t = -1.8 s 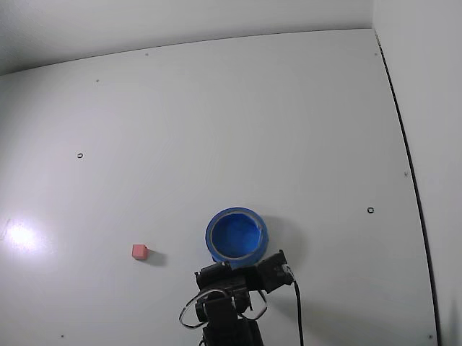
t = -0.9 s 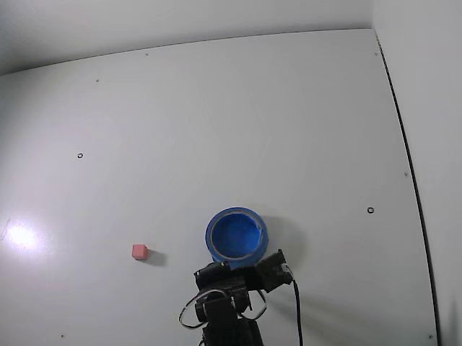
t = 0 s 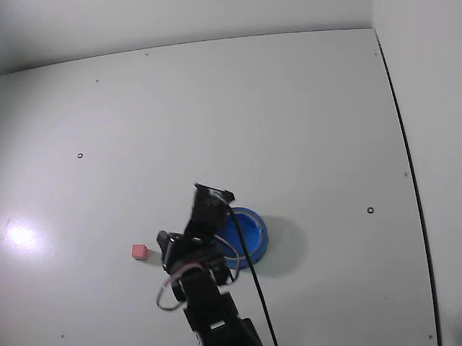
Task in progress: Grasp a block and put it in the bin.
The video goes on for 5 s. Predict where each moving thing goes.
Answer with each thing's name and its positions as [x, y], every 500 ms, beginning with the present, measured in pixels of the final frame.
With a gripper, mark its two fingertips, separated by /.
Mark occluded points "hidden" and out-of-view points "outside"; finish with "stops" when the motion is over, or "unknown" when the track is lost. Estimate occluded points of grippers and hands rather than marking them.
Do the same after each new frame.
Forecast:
gripper: [190, 240]/[165, 228] [145, 245]/[120, 237] [147, 252]/[123, 245] [146, 252]/[123, 245] [148, 254]/[126, 248] [148, 253]/[140, 251] [205, 209]/[197, 203] [243, 238]/[236, 232] [245, 233]/[227, 217] [247, 200]/[234, 175] [259, 240]/[258, 226]

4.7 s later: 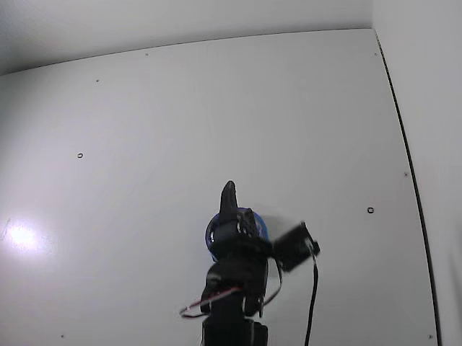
gripper: [249, 206]/[241, 183] [260, 255]/[260, 253] [244, 259]/[244, 259] [241, 259]/[240, 259] [233, 260]/[233, 260] stops

